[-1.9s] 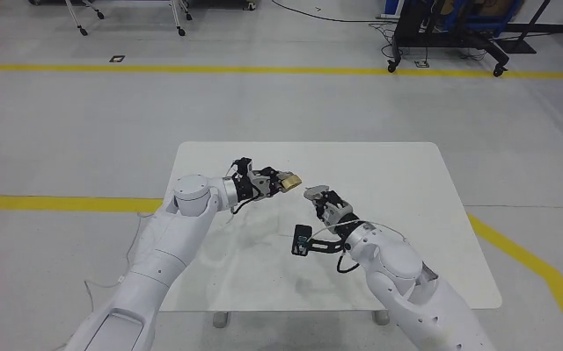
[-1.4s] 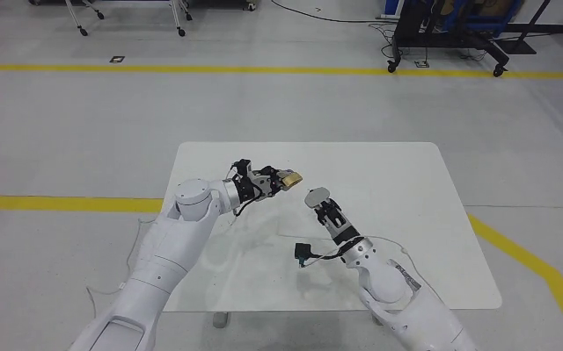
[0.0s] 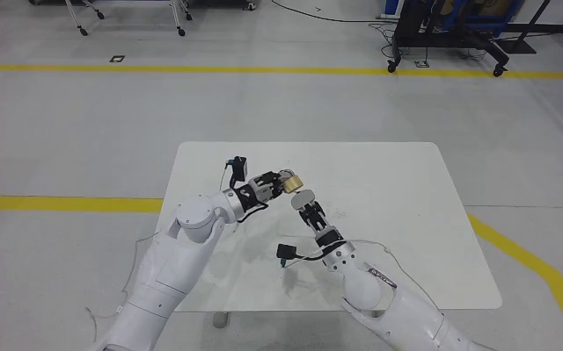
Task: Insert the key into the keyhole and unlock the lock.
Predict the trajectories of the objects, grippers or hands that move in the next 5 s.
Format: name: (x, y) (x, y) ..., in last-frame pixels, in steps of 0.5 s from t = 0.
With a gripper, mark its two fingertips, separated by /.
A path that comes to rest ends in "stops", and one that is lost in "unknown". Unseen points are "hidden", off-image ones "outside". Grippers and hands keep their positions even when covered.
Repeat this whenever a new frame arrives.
brass padlock: (290, 181) (290, 186) (289, 190) (289, 195) (289, 201) (289, 204) stops
small silver key: (298, 196) (300, 195) (302, 194) (301, 203) (300, 212) (299, 217) stops
robot's left gripper: (294, 173)/(294, 173) (292, 183)/(292, 183) (292, 183)/(292, 183) (289, 189)/(289, 189) (290, 194)/(290, 194) (290, 197)/(290, 197) (291, 199)/(291, 199) stops
robot's right gripper: (298, 191)/(298, 191) (302, 191)/(301, 191) (302, 191)/(302, 191) (301, 207)/(301, 207) (301, 211)/(301, 211) (298, 215)/(298, 215) (299, 214)/(298, 213) (299, 211)/(299, 211) (296, 212)/(296, 212) (299, 214)/(298, 211) (303, 217)/(299, 209)

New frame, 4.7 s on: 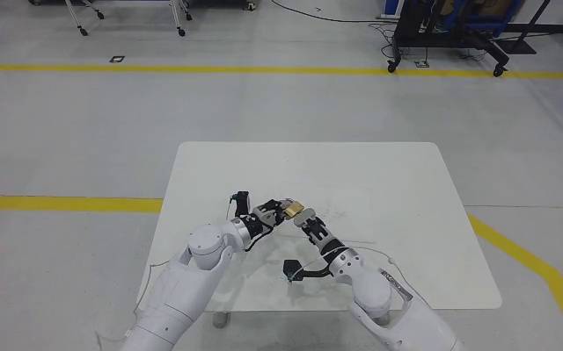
robot's right gripper: (300, 215)/(299, 211) (303, 219)/(301, 211) (306, 218)/(306, 218) (304, 218)/(304, 218) (304, 226)/(303, 225) (304, 229)/(304, 229) (299, 228)/(299, 227) (300, 227)/(300, 226) (300, 228)/(300, 227) (294, 231)/(294, 231) (297, 231)/(297, 230)

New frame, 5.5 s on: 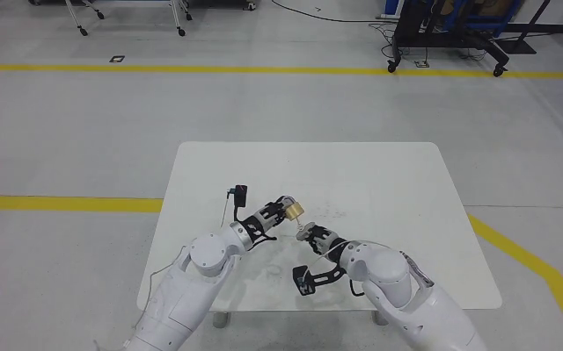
robot's right gripper: (300, 229)/(300, 229) (300, 228)/(300, 228) (296, 230)/(296, 230) (293, 233)/(293, 232) (297, 228)/(296, 228) (298, 226)/(298, 226) (298, 228)/(298, 227) (298, 230)/(297, 227) (297, 241)/(295, 232) (306, 232)/(304, 224) (303, 228)/(303, 227)

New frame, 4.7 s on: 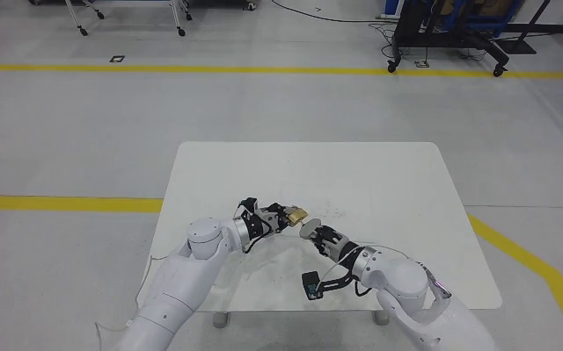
brass padlock: (296, 214) (297, 216) (297, 218) (294, 209) (293, 208) (294, 209) (296, 212) (295, 210) (291, 206) (288, 202) (288, 203)
small silver key: (304, 225) (304, 226) (304, 226) (299, 217) (300, 217) (301, 220) (302, 223) (301, 221) (298, 216) (295, 212) (295, 212)
robot's left gripper: (299, 209)/(299, 208) (300, 210)/(300, 210) (301, 211)/(301, 211) (296, 202)/(296, 202) (296, 200)/(296, 199) (297, 201)/(297, 200) (299, 204)/(299, 204) (296, 203)/(296, 203) (296, 203)/(296, 203) (289, 191)/(289, 191) (288, 192)/(288, 191)
robot's right gripper: (305, 232)/(302, 224) (303, 227)/(303, 227) (302, 226)/(301, 225) (307, 245)/(299, 212) (305, 251)/(304, 220) (301, 242)/(301, 242) (299, 230)/(299, 230) (294, 239)/(294, 238) (303, 254)/(299, 210) (289, 242)/(305, 202) (291, 222)/(297, 207)

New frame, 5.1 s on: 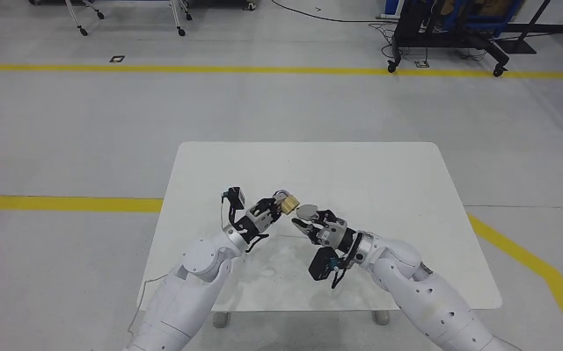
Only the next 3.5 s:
brass padlock: (288, 203) (288, 203) (291, 206) (293, 207) (288, 212) (297, 220) (312, 228) (322, 219)
small silver key: (295, 212) (296, 213) (302, 215) (305, 216) (290, 224) (300, 233) (318, 238) (330, 228)
robot's left gripper: (288, 192)/(288, 192) (289, 193)/(289, 192) (291, 193)/(291, 193) (292, 194)/(292, 194) (292, 193)/(292, 193) (297, 197)/(297, 196) (316, 217)/(317, 217) (313, 210)/(328, 203)
robot's right gripper: (292, 221)/(298, 206) (295, 214)/(296, 214) (301, 214)/(301, 214) (305, 215)/(305, 214) (314, 240)/(340, 191) (314, 241)/(342, 190) (374, 210)/(421, 171) (382, 211)/(431, 174)

